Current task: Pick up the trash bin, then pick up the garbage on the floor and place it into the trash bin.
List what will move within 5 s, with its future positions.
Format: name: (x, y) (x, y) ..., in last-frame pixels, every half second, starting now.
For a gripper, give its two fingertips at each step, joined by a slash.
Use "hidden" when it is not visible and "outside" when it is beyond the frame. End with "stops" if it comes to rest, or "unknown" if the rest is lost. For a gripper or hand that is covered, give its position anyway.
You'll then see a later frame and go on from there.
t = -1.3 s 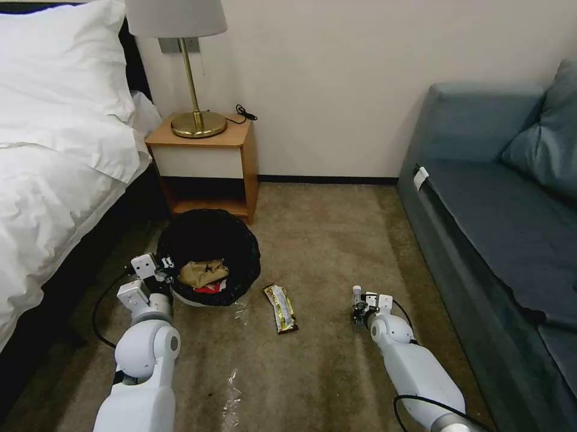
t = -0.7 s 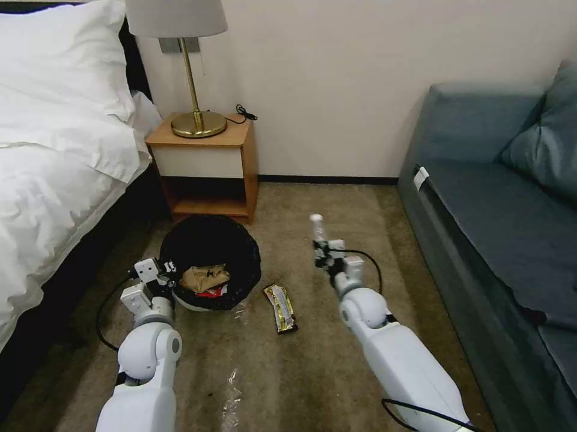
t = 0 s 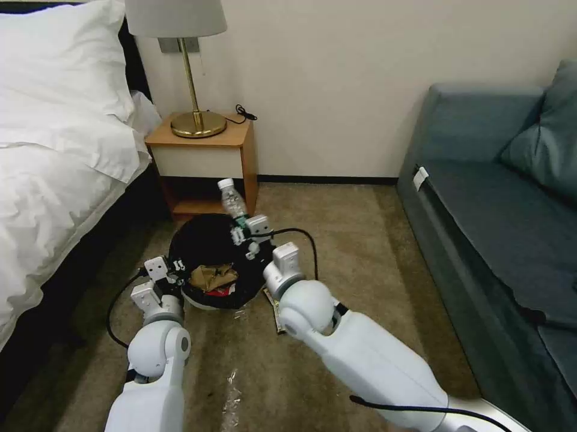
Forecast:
white trash bin with black liner: (221, 262) (223, 262) (225, 261) (224, 260) (207, 253) (204, 251) (205, 254) stops
clear plastic bottle with green label: (237, 212) (236, 233) (235, 254) (232, 270) (218, 265) stops
robot's left gripper: (175, 255)/(177, 254) (183, 254)/(185, 253) (186, 253)/(187, 253) (181, 254)/(182, 253) (160, 249)/(162, 248) (158, 247)/(159, 246) (156, 250)/(158, 250) stops
robot's right gripper: (238, 214)/(230, 217) (226, 241)/(218, 244) (238, 239)/(212, 250) (276, 210)/(241, 218) (320, 236)/(291, 240) (295, 279)/(270, 289) (297, 307)/(274, 321) (293, 305)/(271, 319) (296, 312)/(275, 325) (290, 313)/(280, 319) (287, 313)/(286, 313)

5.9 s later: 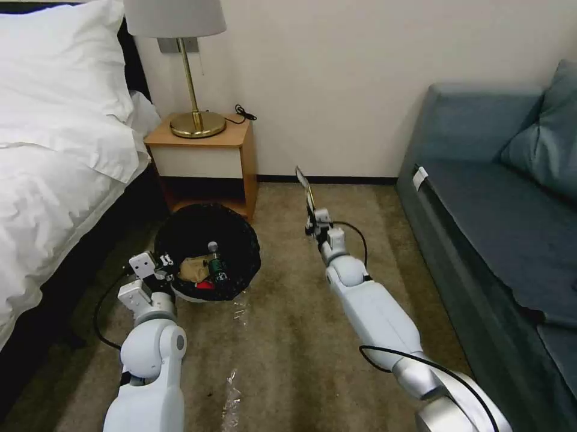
white trash bin with black liner: (207, 253) (210, 252) (216, 252) (224, 253) (222, 252) (220, 253) (210, 256) (199, 259) (195, 260) (200, 260) (205, 259)
clear plastic bottle with green label: (216, 264) (219, 264) (225, 264) (234, 267) (232, 267) (230, 268) (221, 268) (212, 267) (208, 265) (213, 263) (218, 260)
yellow snack wrapper: (307, 193) (247, 161) (221, 193) (217, 221) (217, 245) (218, 251) (210, 254) (200, 256) (196, 258) (201, 258) (205, 258)
robot's left gripper: (161, 249)/(162, 248) (164, 248)/(165, 247) (171, 247)/(172, 247) (178, 250)/(180, 249) (176, 248)/(178, 247) (174, 249)/(176, 249) (168, 251)/(169, 250) (166, 251)/(167, 250) (162, 264)/(163, 264) (167, 258)/(172, 254) (136, 249)/(157, 234)
robot's right gripper: (306, 203)/(306, 203) (246, 185)/(246, 185) (222, 217)/(222, 217) (226, 236)/(224, 237) (236, 231)/(215, 243) (289, 179)/(252, 189) (379, 206)/(341, 207) (407, 234)/(367, 233) (392, 230)/(354, 230) (391, 233)/(353, 234) (389, 235)/(352, 236)

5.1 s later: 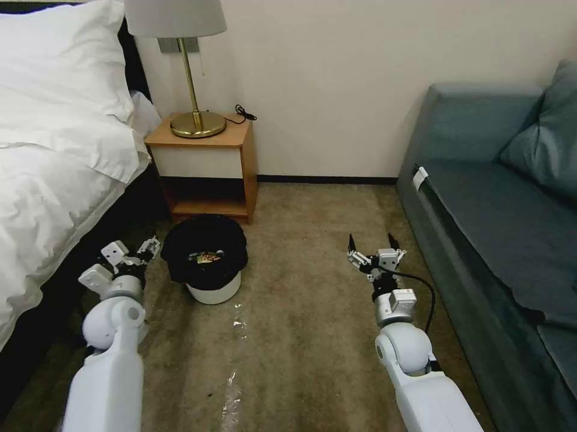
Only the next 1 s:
robot's left gripper: (127, 248)/(153, 232) (124, 226)/(163, 227) (143, 231)/(180, 237)
robot's right gripper: (386, 236)/(349, 238) (395, 241)/(357, 238) (400, 239)/(362, 236)

